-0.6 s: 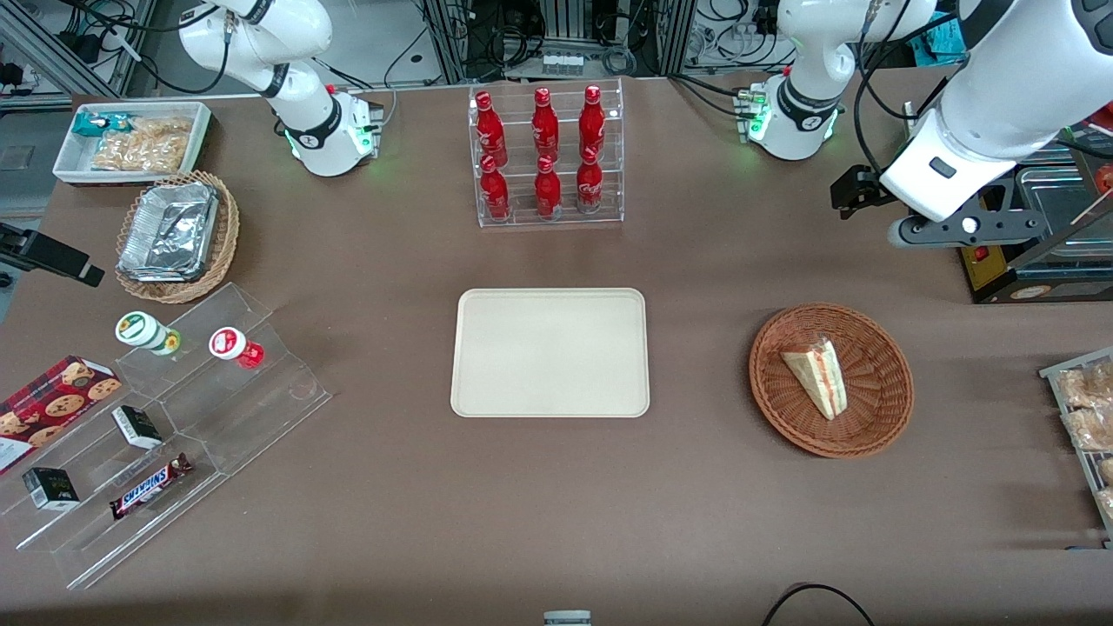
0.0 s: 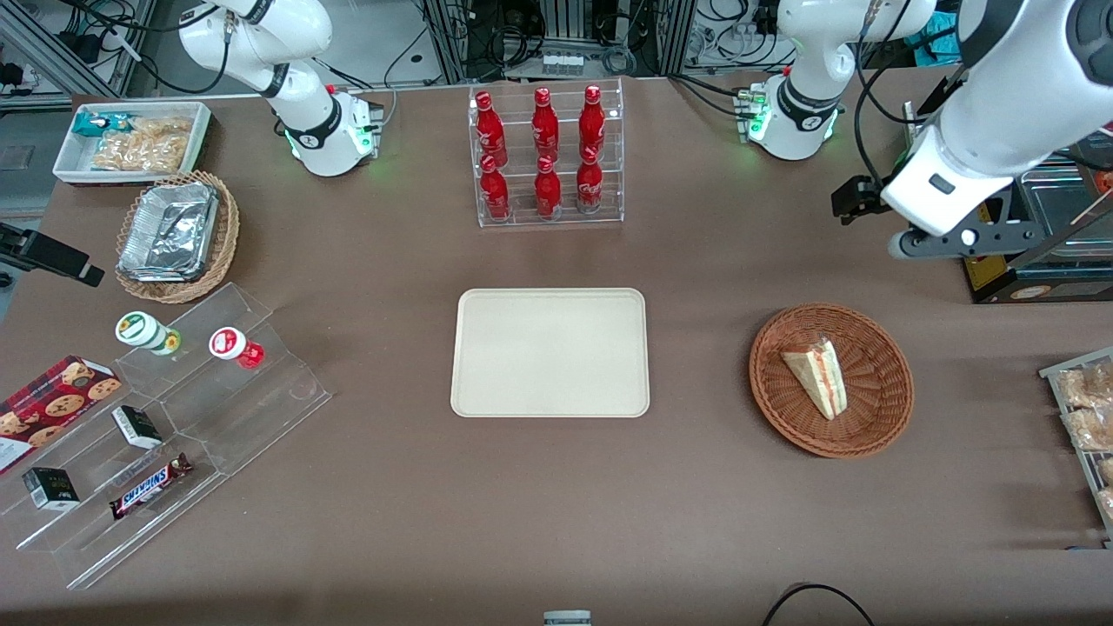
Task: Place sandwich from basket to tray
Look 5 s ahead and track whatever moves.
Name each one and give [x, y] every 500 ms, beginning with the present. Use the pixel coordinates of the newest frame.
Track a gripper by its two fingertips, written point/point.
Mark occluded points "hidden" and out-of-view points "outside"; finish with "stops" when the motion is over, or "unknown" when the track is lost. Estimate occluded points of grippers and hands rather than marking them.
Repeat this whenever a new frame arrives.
wedge sandwich: [817, 376] [817, 376] [817, 376] [817, 376] [818, 376] [819, 383] [780, 384] [697, 372] [613, 359] [572, 355] [577, 348]
gripper: [846, 219]/[918, 213] [836, 297]/[895, 287] [820, 339]/[861, 312] [807, 353]/[845, 326] [797, 364]/[833, 339] [804, 359]/[819, 348] [827, 359]/[832, 355] [730, 336]/[737, 334] [599, 312]/[605, 311] [576, 325]/[582, 324] [584, 316]/[590, 315]

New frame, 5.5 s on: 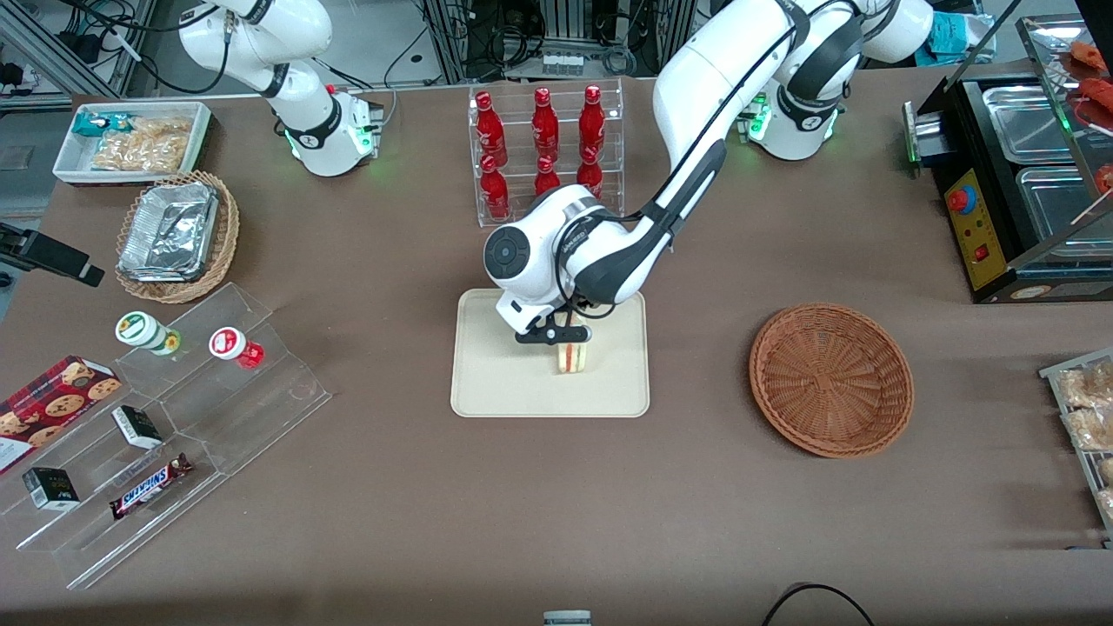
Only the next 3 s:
gripper: [577, 307]/[585, 307] [570, 310]/[588, 310] [556, 313]/[596, 311] [546, 324]/[593, 321] [636, 332]/[697, 320] [800, 295]/[870, 286] [829, 254]/[903, 249]

